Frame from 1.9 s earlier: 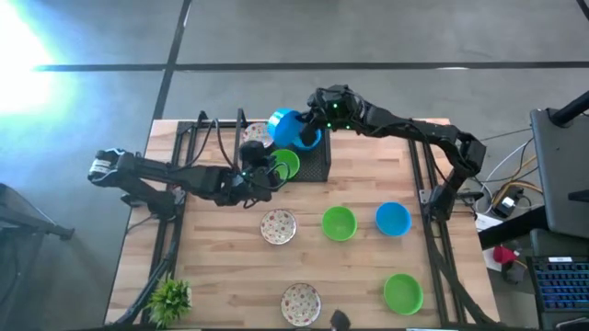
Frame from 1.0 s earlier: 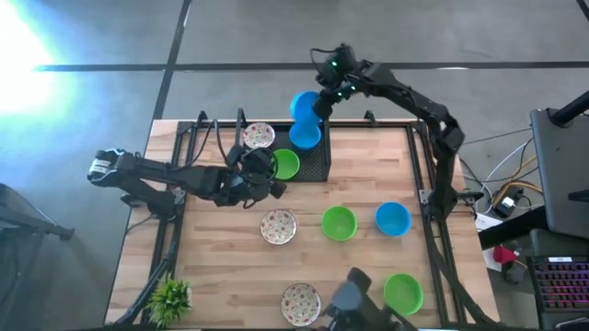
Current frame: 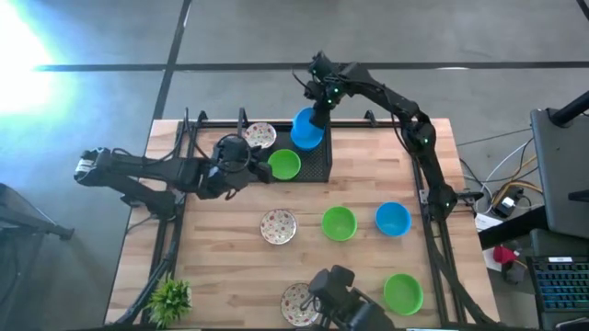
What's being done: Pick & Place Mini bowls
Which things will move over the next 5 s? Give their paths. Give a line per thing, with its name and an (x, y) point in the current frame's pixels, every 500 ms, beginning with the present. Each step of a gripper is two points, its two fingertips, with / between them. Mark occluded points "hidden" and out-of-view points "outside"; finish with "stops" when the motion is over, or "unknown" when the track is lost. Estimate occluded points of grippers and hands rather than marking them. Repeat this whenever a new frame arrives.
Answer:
blue plastic bowl: (309, 123) (310, 127) (310, 131) (313, 132) (311, 134) stops
robot's left gripper: (260, 145)/(265, 147) (258, 144)/(263, 146) (258, 144)/(263, 146) (258, 144)/(263, 146) (258, 143)/(263, 145) (258, 143)/(263, 145) (257, 142)/(262, 144) (257, 142)/(261, 144) (257, 148)/(261, 150) (258, 158)/(262, 160) (266, 170)/(269, 172)
robot's right gripper: (315, 114)/(316, 114) (314, 118)/(314, 118) (315, 121)/(315, 121) (319, 119)/(319, 119) (317, 121)/(318, 116) (310, 112)/(311, 108) (308, 114)/(308, 114) (310, 121)/(310, 121) (307, 101)/(307, 101) (311, 102)/(311, 102) (323, 111)/(323, 111)

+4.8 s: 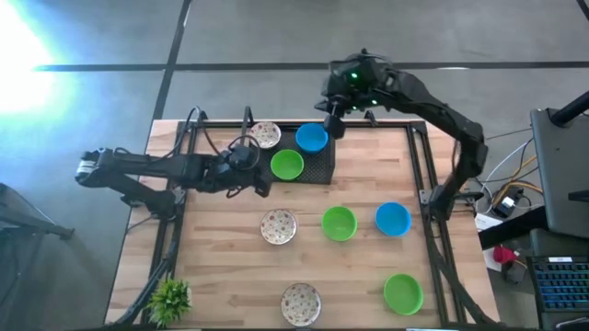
white floral bowl: (278, 227) (278, 227) (278, 227) (278, 227) (278, 227) (279, 227) (281, 223) (278, 214) (274, 181) (270, 155) (268, 139)
robot's left gripper: (263, 165)/(266, 168) (266, 185)/(270, 187) (265, 202)/(269, 204) (266, 207)/(269, 210) (269, 209)/(272, 212) (271, 211)/(274, 213) (274, 214)/(274, 214) (270, 205)/(270, 205) (264, 170)/(264, 170) (262, 140)/(262, 140) (263, 128)/(263, 128)
robot's right gripper: (316, 108)/(316, 108) (333, 111)/(333, 111) (339, 114)/(339, 114) (339, 119)/(339, 119) stops

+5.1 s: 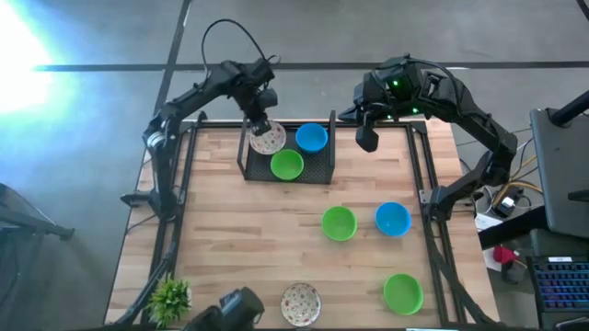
white floral bowl: (268, 138) (260, 130) (265, 124) (265, 128) (265, 133) stops
robot's left gripper: (263, 126)/(263, 126) (257, 116)/(257, 117) (262, 111)/(262, 111) (262, 119)/(262, 119) (262, 122)/(262, 122) (261, 120)/(262, 122) (260, 118)/(261, 120) (262, 110)/(263, 112) (271, 114)/(272, 116) (273, 137)/(273, 140) (270, 156)/(271, 160)
robot's right gripper: (339, 119)/(339, 119) (339, 119)/(339, 119) (339, 119)/(339, 119) (339, 119)/(339, 119) (339, 119)/(339, 119) (339, 119)/(339, 119) (339, 119)/(339, 119) (339, 119)/(339, 119) (340, 119)/(340, 119) (346, 129)/(346, 129) (353, 168)/(353, 167)

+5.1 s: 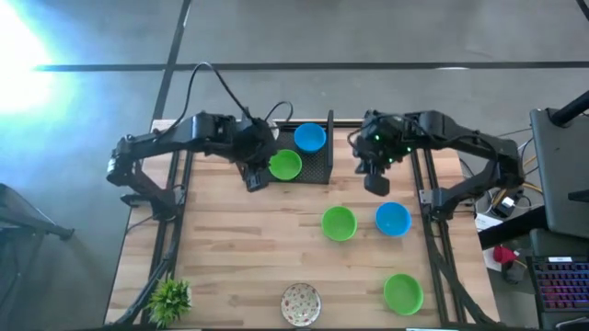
green plastic bowl: (339, 223) (339, 223) (339, 223) (339, 223) (339, 223) (339, 223) (339, 223) (340, 226) (337, 218) (340, 211) (351, 207)
robot's left gripper: (269, 159)/(270, 162) (267, 168)/(268, 171) stops
robot's right gripper: (356, 173)/(356, 173) (363, 193)/(363, 193) (366, 202)/(366, 202) (360, 202)/(360, 200) (341, 209)/(341, 202) (344, 213)/(345, 206) (346, 214)/(347, 207) (341, 214)/(342, 211) (335, 207)/(335, 207) (334, 196)/(334, 196) (339, 191)/(339, 191)

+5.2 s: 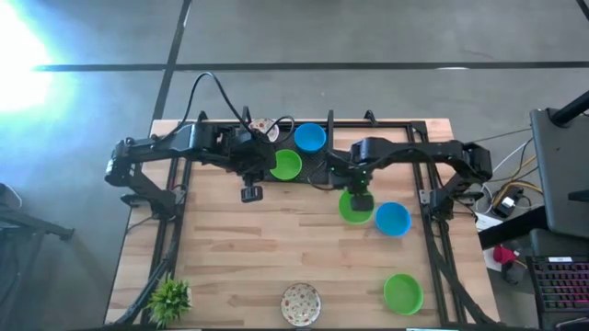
green plastic bowl: (356, 206) (352, 187) (323, 165) (298, 148) (289, 149) (287, 155) (287, 158) (286, 161) stops
robot's left gripper: (268, 169)/(269, 173) (268, 169)/(268, 173) (268, 169)/(268, 172) (257, 156)/(258, 159) stops
robot's right gripper: (351, 192)/(351, 192) (356, 175)/(356, 175) (325, 148)/(325, 148) (298, 133)/(298, 133) (287, 137)/(287, 137) (287, 144)/(287, 144) (288, 145)/(288, 145) (284, 149)/(284, 145) stops

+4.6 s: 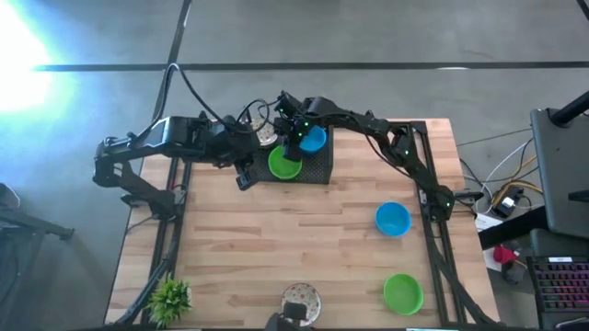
robot's left gripper: (257, 152)/(259, 155) (257, 152)/(259, 155) (256, 156)/(258, 159) (257, 170)/(258, 173) (257, 177)/(258, 180) stops
robot's right gripper: (284, 146)/(284, 146) (284, 144)/(284, 144) (287, 137)/(287, 137) (303, 148)/(303, 148) (335, 159)/(335, 159) (368, 200)/(368, 200) (384, 213)/(384, 213) (383, 215)/(387, 211) (379, 220)/(385, 216) (375, 222)/(381, 219) (372, 224)/(376, 222)

